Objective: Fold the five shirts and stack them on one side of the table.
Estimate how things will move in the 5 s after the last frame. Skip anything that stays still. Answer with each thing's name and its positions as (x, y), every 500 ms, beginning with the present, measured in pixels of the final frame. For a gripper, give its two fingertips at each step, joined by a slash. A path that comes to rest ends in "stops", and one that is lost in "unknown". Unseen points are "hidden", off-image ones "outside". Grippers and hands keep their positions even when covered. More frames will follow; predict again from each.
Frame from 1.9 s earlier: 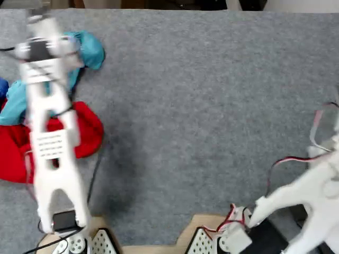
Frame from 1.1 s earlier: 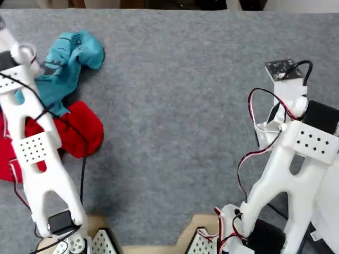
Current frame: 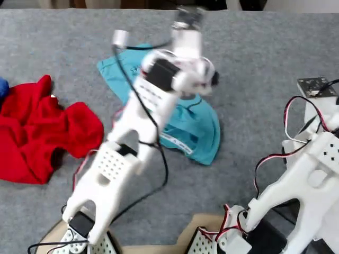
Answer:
teal printed t-shirt: (162, 106) (162, 105) (162, 105) (159, 98) (157, 92) (159, 97) (158, 98) (159, 99) (158, 106) (151, 121) (148, 139)
left gripper: (185, 85)/(213, 80) (138, 81)/(161, 72) (131, 99)/(145, 97) (126, 117)/(132, 118) (121, 132)/(130, 132) (117, 119)/(133, 113) (106, 82)/(125, 62) (105, 94)/(118, 86) (103, 108)/(108, 107) (82, 125)/(86, 124) (82, 157)/(86, 155)
right gripper: (287, 164)/(291, 160) (235, 136)/(233, 130) (209, 116)/(204, 111) (206, 88)/(202, 86) (205, 56)/(200, 55) (194, 67)/(187, 63) (179, 87)/(165, 75) (176, 107)/(165, 99) (176, 113)/(172, 111) (185, 132)/(181, 130) (200, 152)/(195, 150)

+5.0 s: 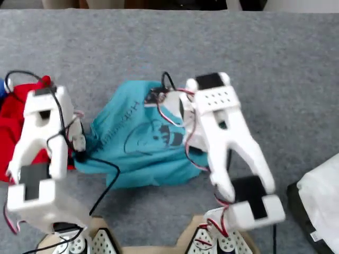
teal printed t-shirt: (148, 139) (148, 146) (147, 148) (144, 149) (142, 149) (142, 149) (142, 149) (142, 149) (140, 148) (132, 144) (124, 140)
left gripper: (82, 157)/(86, 155) (69, 152)/(70, 148) (72, 169)/(74, 165) (61, 176)/(66, 165) (69, 156)/(80, 139) (102, 114)/(116, 96) (115, 102)/(131, 88) (122, 103)/(135, 93) (120, 96)/(124, 93) (91, 84)/(95, 81) (62, 72)/(66, 70)
right gripper: (200, 152)/(195, 150) (222, 149)/(216, 137) (232, 118)/(222, 106) (215, 104)/(207, 98) (200, 100)/(194, 97) (197, 102)/(192, 98) (197, 102)/(192, 98) (197, 102)/(192, 98) (194, 101)/(188, 97) (179, 98)/(171, 92) (164, 95)/(153, 87)

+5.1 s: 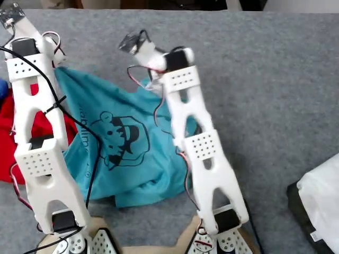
teal printed t-shirt: (122, 139) (117, 139) (113, 139) stops
left gripper: (56, 70)/(60, 67) (42, 75)/(46, 72) (27, 79)/(31, 77) (29, 86)/(33, 83) (49, 94)/(53, 91) (46, 96)/(50, 94) (44, 99)/(49, 96) (43, 101)/(47, 98) stops
right gripper: (160, 94)/(149, 86) (156, 97)/(145, 89) (151, 101)/(141, 92) (154, 99)/(145, 90) (163, 92)/(153, 81) (151, 93)/(140, 83) (156, 87)/(145, 77) (162, 82)/(150, 71) (155, 89)/(144, 79) (145, 99)/(135, 91) (149, 88)/(144, 86)

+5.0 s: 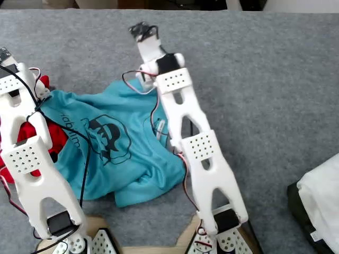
teal printed t-shirt: (114, 139) (117, 133) (133, 110) (157, 98) (175, 111) (191, 95) (202, 69) (201, 63) (200, 65) (208, 77) (211, 104)
left gripper: (42, 102)/(47, 99) (43, 102)/(48, 99) (40, 62)/(44, 59) (23, 41)/(26, 38) (0, 52)/(1, 49) (31, 36)/(36, 34) (77, 26)/(82, 23) (105, 33)/(109, 30) (94, 29)/(99, 26) (74, 25)/(81, 24) (87, 58)/(94, 57)
right gripper: (149, 88)/(144, 86) (153, 59)/(148, 58) (219, 28)/(213, 29) (291, 34)/(287, 34) (338, 75)/(338, 73) (338, 35)/(338, 33) (307, 2)/(303, 2) (283, 3)/(278, 3) (291, 0)/(285, 0) (338, 12)/(332, 13) (337, 15)/(330, 17)

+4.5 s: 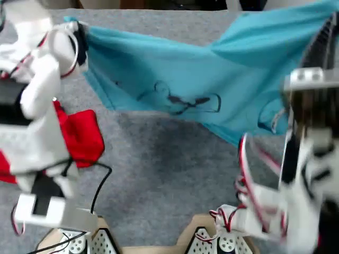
teal printed t-shirt: (208, 77) (211, 104) (214, 132) (211, 137) (206, 137) (204, 138) (204, 140) (204, 143) (205, 144) stops
left gripper: (74, 25)/(81, 24) (87, 58)/(94, 57) (100, 90)/(108, 90) (110, 90)/(118, 90) (120, 83)/(126, 81) (123, 84)/(129, 82) (121, 91)/(127, 90) (120, 99)/(124, 97) stops
right gripper: (338, 12)/(332, 13) (337, 15)/(330, 17) (335, 19)/(328, 20) (302, 35)/(296, 35) (262, 54)/(256, 53) (243, 73)/(237, 71) (239, 94)/(232, 90) (234, 114)/(227, 108) (230, 101)/(221, 95) (227, 87)/(216, 82) (226, 87)/(215, 82)

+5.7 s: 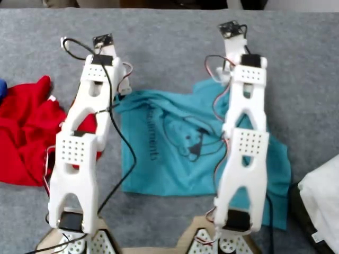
teal printed t-shirt: (206, 146) (206, 146) (206, 146) (206, 145) (204, 136) (200, 115) (201, 105) (201, 117) (203, 129) (206, 134) (208, 142)
left gripper: (119, 99)/(124, 97) (119, 99)/(124, 97) (119, 99)/(124, 97) (119, 99)/(124, 97) (118, 91)/(123, 89) (116, 58)/(122, 55) (121, 54)/(126, 52) (125, 69)/(130, 67) (141, 88)/(146, 88) (131, 106)/(136, 106) (127, 122)/(132, 122)
right gripper: (231, 86)/(225, 84) (231, 88)/(224, 85) (231, 89)/(224, 86) (231, 84)/(226, 82) (236, 61)/(231, 59) (248, 22)/(242, 21) (273, 5)/(268, 5) (262, 35)/(256, 33) (270, 59)/(265, 57) (289, 77)/(284, 75) (299, 105)/(294, 102)

